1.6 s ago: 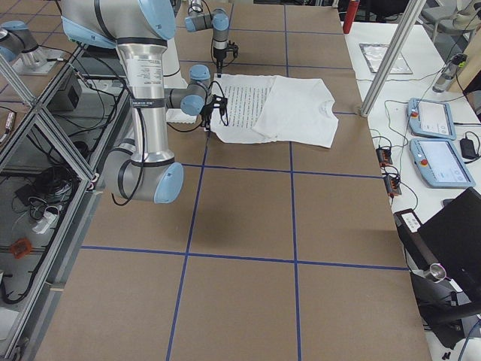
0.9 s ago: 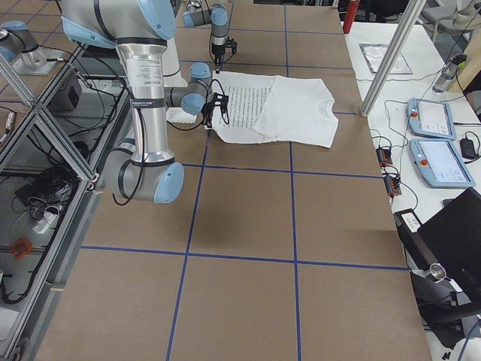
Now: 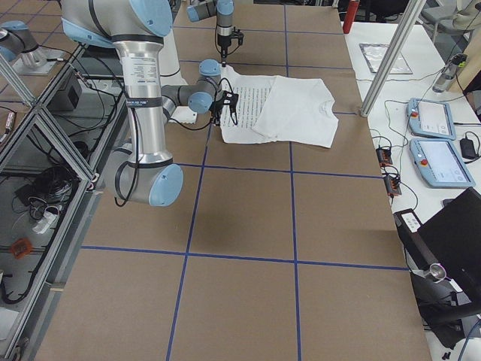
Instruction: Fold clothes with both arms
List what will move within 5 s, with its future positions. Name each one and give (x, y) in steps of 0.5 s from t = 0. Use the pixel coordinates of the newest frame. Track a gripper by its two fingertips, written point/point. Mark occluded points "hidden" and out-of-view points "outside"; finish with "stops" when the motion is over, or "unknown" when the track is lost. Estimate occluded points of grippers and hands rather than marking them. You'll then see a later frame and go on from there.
white printed T-shirt: (277, 109) (278, 108) (279, 107) (279, 105) (274, 104) (268, 103) (263, 102) (266, 104) (269, 104) (272, 104) (275, 105)
robot's left gripper: (224, 67)/(224, 67) (231, 62)/(231, 62) (231, 57)/(231, 57) (234, 48)/(234, 48) (226, 44)/(226, 44) (214, 39)/(214, 40) (209, 37)/(209, 37) (218, 43)/(218, 44) (238, 45)/(238, 45) (254, 48)/(254, 48) (268, 52)/(268, 52)
robot's right gripper: (218, 125)/(218, 125) (222, 123)/(222, 123) (224, 117)/(223, 117) (223, 107)/(223, 107) (215, 96)/(215, 96) (205, 90)/(205, 91) (203, 90)/(202, 91) (216, 93)/(216, 93) (235, 94)/(234, 95) (256, 99)/(256, 99) (271, 104)/(270, 105)

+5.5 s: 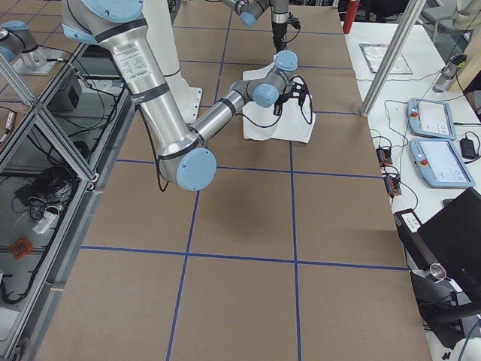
robot's left gripper: (279, 58)/(279, 58) (283, 61)/(283, 61) (291, 62)/(291, 62) (296, 66)/(296, 66) (298, 67)/(298, 68) (300, 69)/(300, 70) (301, 70)/(301, 70) (300, 67)/(303, 71) (298, 60)/(304, 67) (296, 56)/(302, 62) (296, 55)/(302, 60)
robot's right gripper: (277, 115)/(277, 115) (282, 119)/(282, 119) (289, 122)/(289, 122) (297, 124)/(297, 125) (302, 125)/(302, 125) (304, 126)/(304, 126) (305, 125)/(305, 125) (307, 121)/(305, 128) (297, 116)/(294, 131) (265, 122)/(261, 136) (254, 125)/(250, 138)

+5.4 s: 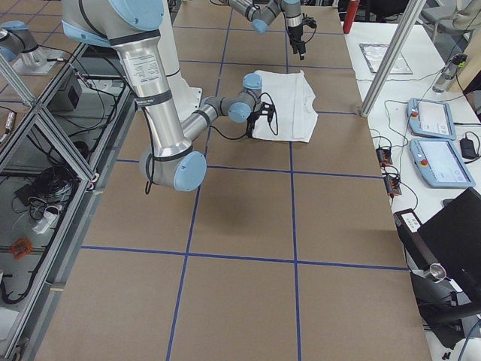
white printed T-shirt: (283, 107) (279, 110) (270, 118) (262, 125) (244, 129) (224, 132) stops
robot's left gripper: (296, 55)/(302, 60) (296, 55)/(302, 60) (296, 55)/(302, 60) (297, 54)/(303, 59) (298, 53)/(304, 59) (298, 53)/(303, 59) (290, 56)/(295, 61) (255, 74)/(261, 79) (229, 87)/(235, 93) (229, 90)/(235, 97) (231, 91)/(237, 98)
robot's right gripper: (252, 128)/(250, 137) (252, 135)/(252, 135) (246, 143)/(246, 143) (220, 143)/(220, 143) (184, 134)/(184, 135) (173, 127)/(172, 131) (205, 105)/(202, 120) (237, 87)/(233, 105) (245, 85)/(241, 103) stops

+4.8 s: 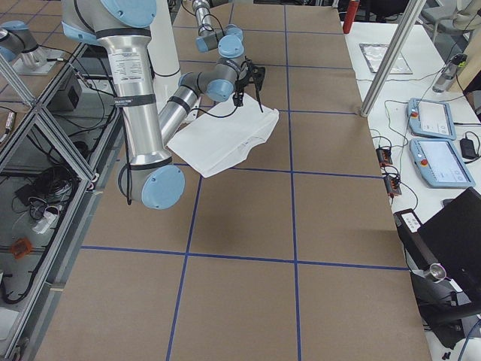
white printed T-shirt: (222, 132) (223, 132) (225, 131) (234, 126) (252, 119) (277, 112) (280, 112) stops
robot's left gripper: (231, 91)/(237, 98) (233, 93)/(237, 98) (240, 94)/(241, 94) (260, 84)/(260, 85) (283, 83)/(284, 83) (312, 86)/(312, 86) (321, 83)/(322, 85) (325, 69)/(331, 74) (308, 57)/(313, 63) (282, 52)/(284, 57) (275, 52)/(277, 56)
robot's right gripper: (246, 87)/(241, 105) (246, 87)/(241, 105) (246, 88)/(241, 106) (246, 88)/(242, 106) (248, 91)/(243, 109) (249, 92)/(244, 110) (250, 96)/(245, 113) (254, 100)/(250, 117) (255, 99)/(254, 114) (249, 104)/(251, 115) (243, 109)/(247, 118)

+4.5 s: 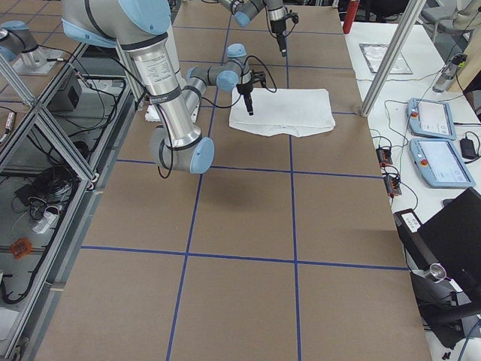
robot's left gripper: (281, 52)/(283, 57) (275, 52)/(277, 56) (274, 53)/(276, 58) (273, 55)/(275, 60) (273, 56)/(275, 61) (270, 58)/(273, 63) (269, 60)/(271, 65) (269, 60)/(271, 65) (270, 62)/(272, 66) stops
robot's right gripper: (249, 104)/(251, 115) (242, 109)/(246, 119) (238, 113)/(242, 122) (236, 114)/(240, 123) (235, 116)/(239, 124) (237, 118)/(241, 127) (237, 125)/(242, 133) (238, 126)/(243, 136) (242, 114)/(247, 123) (236, 111)/(242, 121) (235, 113)/(241, 123)

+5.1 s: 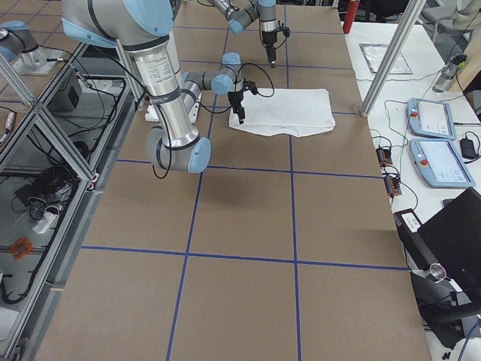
robot's right gripper: (235, 114)/(241, 123) (236, 117)/(241, 127) (237, 119)/(243, 129) (237, 127)/(243, 137) (240, 129)/(245, 140) (248, 113)/(253, 124) (244, 112)/(249, 122) (241, 118)/(247, 127) (241, 119)/(246, 129) (245, 122)/(250, 131) (247, 126)/(252, 136)

